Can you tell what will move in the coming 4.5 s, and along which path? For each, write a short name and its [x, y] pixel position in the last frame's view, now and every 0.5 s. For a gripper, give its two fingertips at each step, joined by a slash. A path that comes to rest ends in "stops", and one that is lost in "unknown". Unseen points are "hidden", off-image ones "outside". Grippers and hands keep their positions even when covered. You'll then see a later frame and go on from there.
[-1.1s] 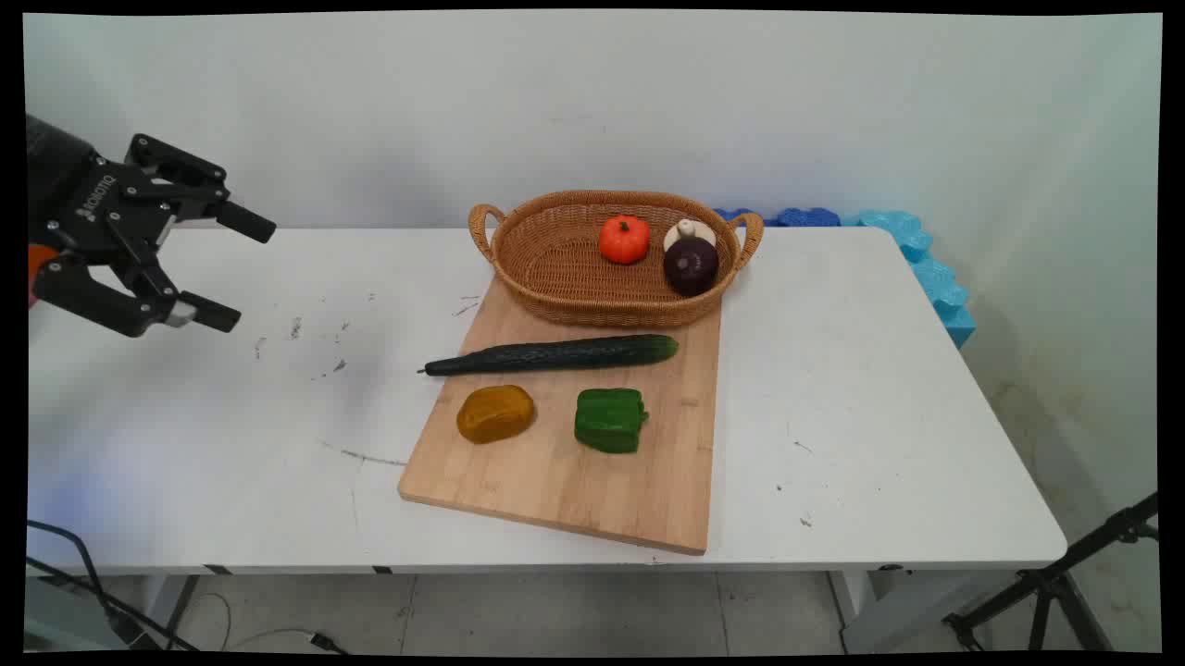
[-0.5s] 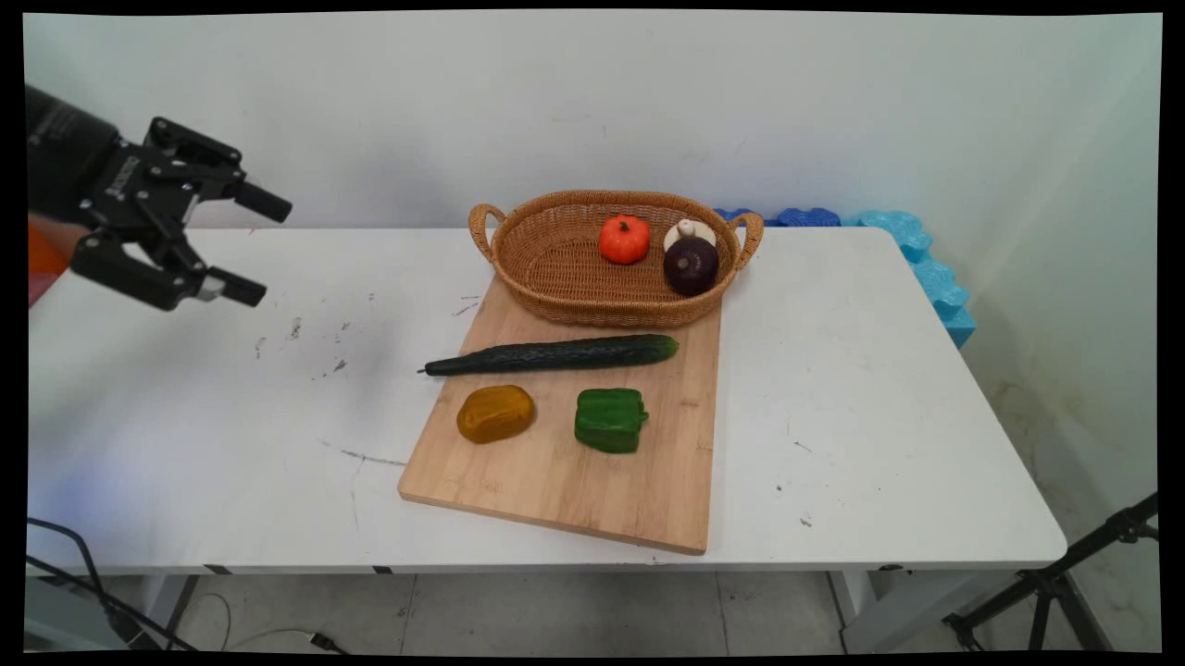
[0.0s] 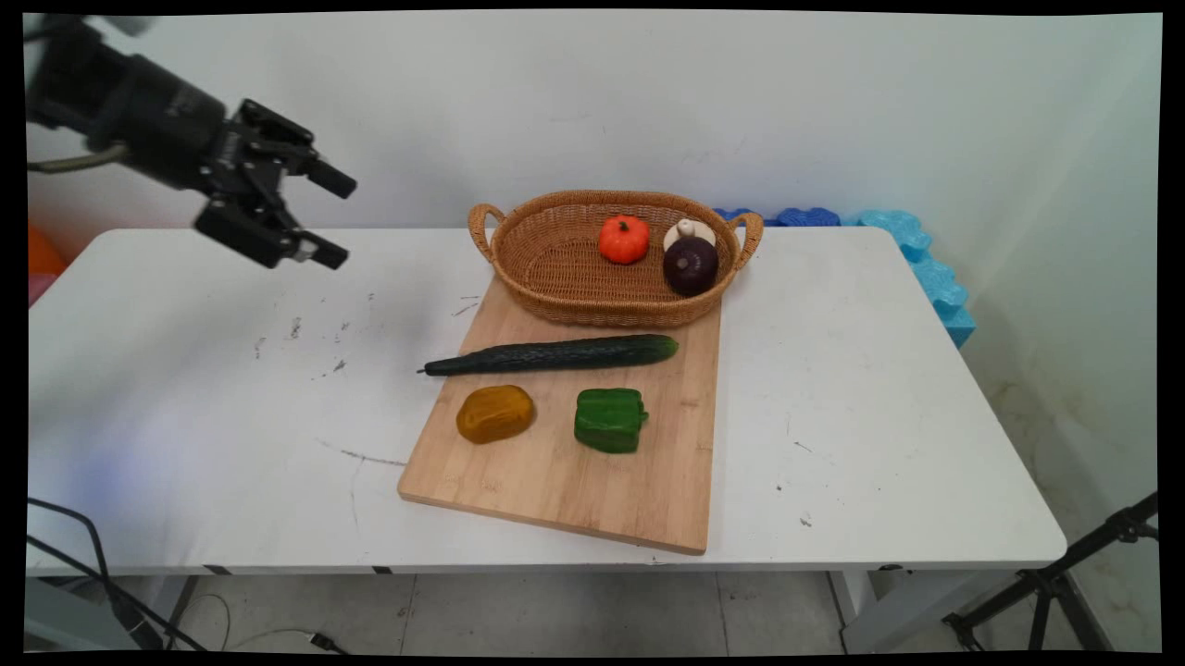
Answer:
dark green cucumber: [556, 353] [556, 353] [556, 353] [556, 353] [556, 353] [556, 353] [556, 350] [550, 327] [532, 276] [515, 224]
robot gripper: [343, 259]/[352, 189] [406, 298]/[407, 235] [466, 335]/[461, 280] [500, 361]/[496, 309] [516, 377]/[512, 326] [523, 379]/[520, 339] [523, 368]/[521, 344] [515, 344]/[513, 320] [498, 293]/[496, 270] [481, 243]/[480, 220]

